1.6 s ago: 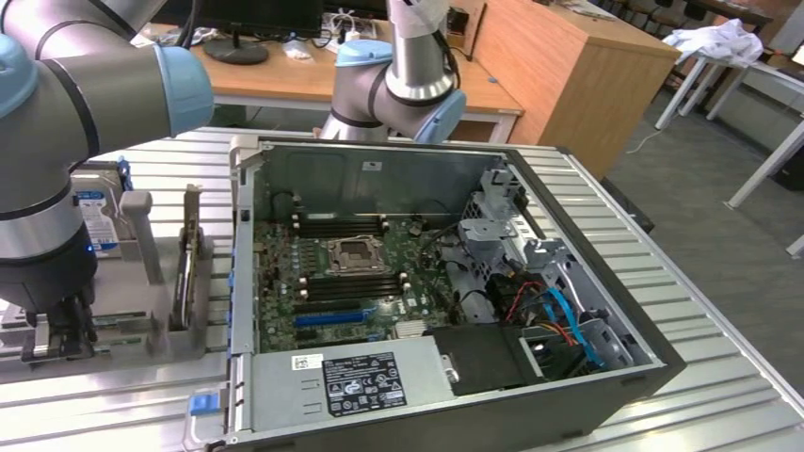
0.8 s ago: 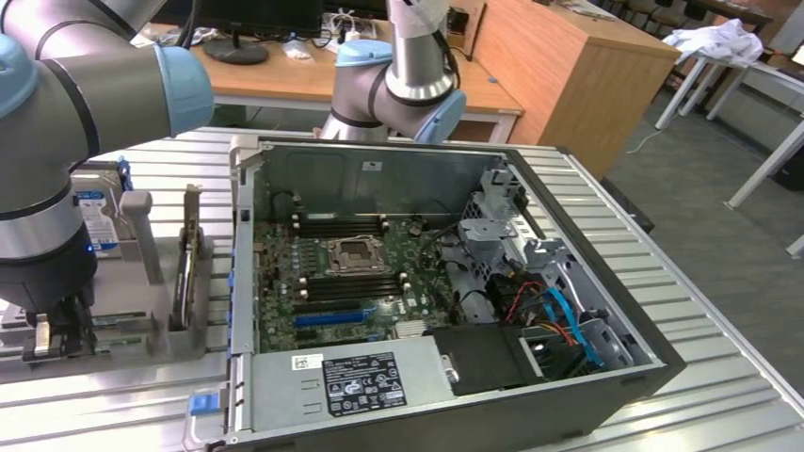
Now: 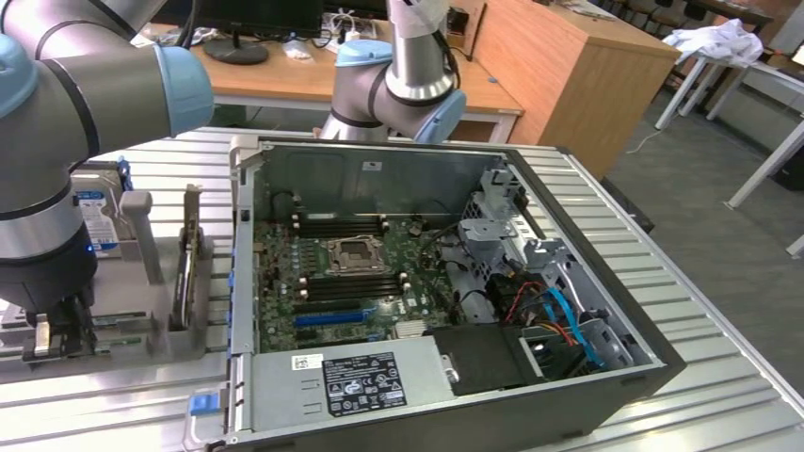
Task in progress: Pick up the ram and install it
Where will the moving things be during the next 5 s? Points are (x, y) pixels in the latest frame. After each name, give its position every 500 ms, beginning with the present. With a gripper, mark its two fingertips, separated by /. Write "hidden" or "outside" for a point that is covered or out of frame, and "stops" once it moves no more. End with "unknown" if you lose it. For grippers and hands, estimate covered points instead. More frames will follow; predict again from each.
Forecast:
green RAM stick: (67, 348) (62, 339) (58, 330) (53, 321) (48, 309) (41, 294) (35, 277) (27, 261) (20, 246) (14, 236) (11, 231)
black two-finger gripper: (77, 349)/(78, 344) (72, 340)/(73, 335) (67, 332)/(68, 327) (62, 323)/(63, 318) (57, 312)/(58, 307) (49, 297)/(50, 292) (40, 281)/(41, 276) (32, 265)/(33, 260) (23, 250)/(25, 245) (18, 241)/(19, 236) (14, 235)/(16, 230)

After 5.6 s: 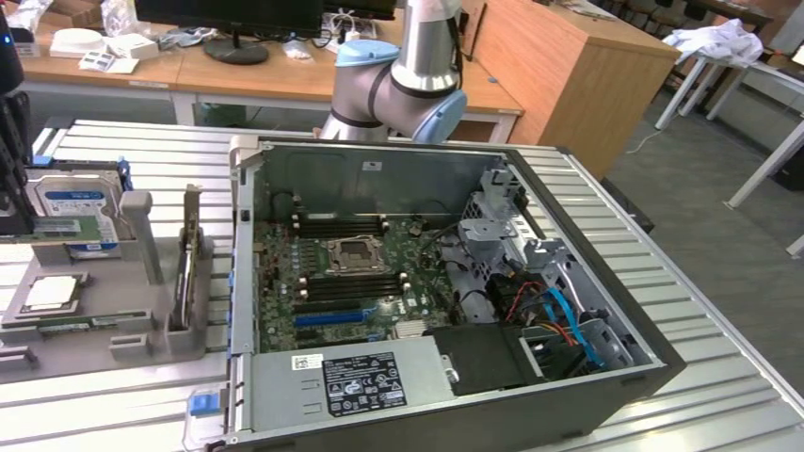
green RAM stick: (10, 230) (20, 230) (33, 230) (47, 230) (65, 230) (87, 230) (108, 229) (135, 229) (165, 229) (193, 228) (218, 228)
black two-finger gripper: (14, 234)/(15, 229) (24, 234)/(25, 229) (35, 234)/(36, 229) (53, 233)/(54, 228) (76, 232)/(78, 227) (103, 232)/(104, 227) (126, 232)/(127, 227) (155, 232)/(156, 227) (183, 231)/(185, 226) (210, 231)/(211, 226) (237, 230)/(237, 225)

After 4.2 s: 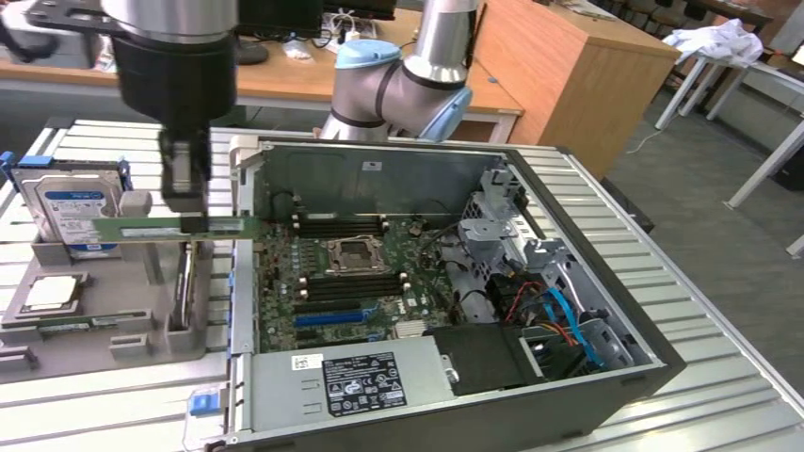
green RAM stick: (177, 229) (203, 228) (229, 228) (255, 227) (283, 227) (305, 227) (327, 227) (349, 226) (368, 226) (387, 226) (394, 226)
black two-finger gripper: (195, 231)/(196, 226) (221, 231)/(222, 226) (247, 230)/(248, 225) (273, 230)/(273, 225) (301, 230)/(301, 225) (324, 230)/(324, 225) (344, 229)/(344, 224) (366, 229)/(366, 224) (385, 229)/(385, 223) (403, 229)/(402, 223) (411, 229)/(410, 223)

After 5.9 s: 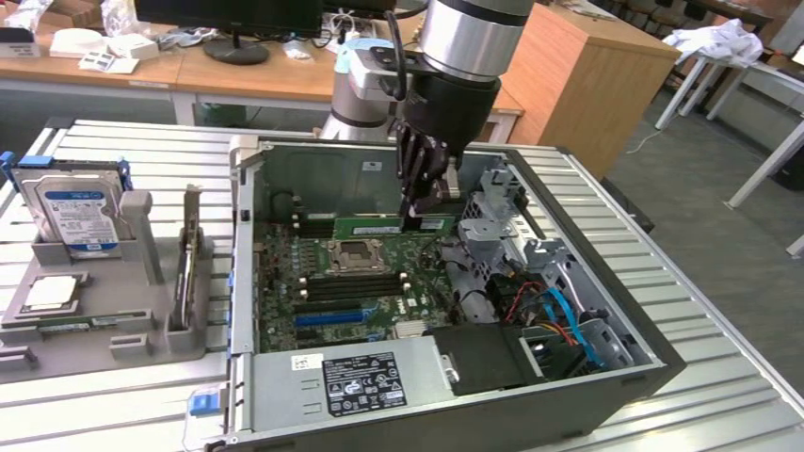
green RAM stick: (394, 226) (392, 221) (389, 214) (385, 204) (383, 197) (380, 193) (378, 196) (376, 201) (375, 207) (373, 212) (371, 217)
black two-finger gripper: (411, 229)/(410, 223) (408, 224)/(407, 219) (405, 216)/(404, 211) (401, 207)/(400, 202) (399, 200)/(398, 195) (397, 195)/(395, 190) (394, 198)/(393, 193) (392, 204)/(391, 199) (390, 209)/(389, 204) (388, 215)/(387, 210) (386, 220)/(385, 215)

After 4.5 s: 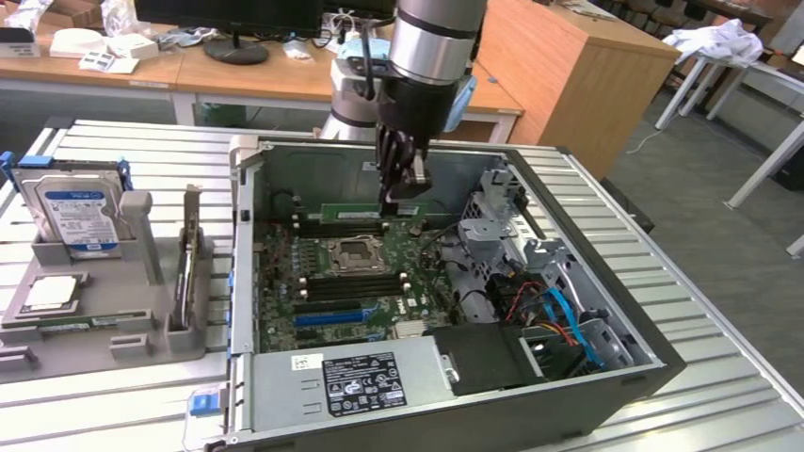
green RAM stick: (373, 212) (371, 217) (370, 223) (368, 228) (366, 233) (365, 239) (363, 244) (361, 249) (359, 254) (359, 258) (358, 262)
black two-finger gripper: (388, 215)/(387, 210) (386, 220)/(385, 215) (384, 225)/(382, 220) (381, 231)/(380, 226) (379, 236)/(378, 231) (377, 241)/(376, 236) (374, 246)/(374, 241) (372, 251)/(372, 246) (371, 256)/(371, 251) (370, 261)/(370, 256) (369, 265)/(369, 260)

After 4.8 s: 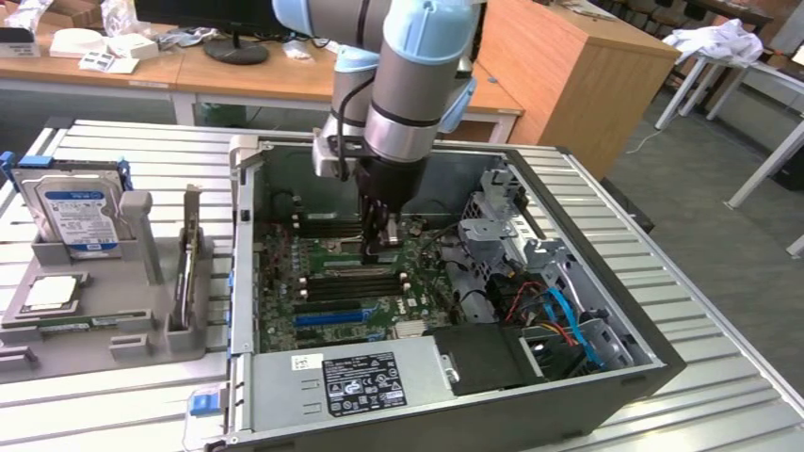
green RAM stick: (358, 261) (357, 264) (357, 267) (356, 270) (356, 272) (358, 274) (360, 276) (361, 279) stops
black two-finger gripper: (369, 264)/(369, 259) (368, 266)/(368, 261) (367, 269)/(367, 264) (367, 271)/(367, 266) (366, 274)/(366, 269) (368, 275)/(368, 270) (371, 277)/(371, 272) stops

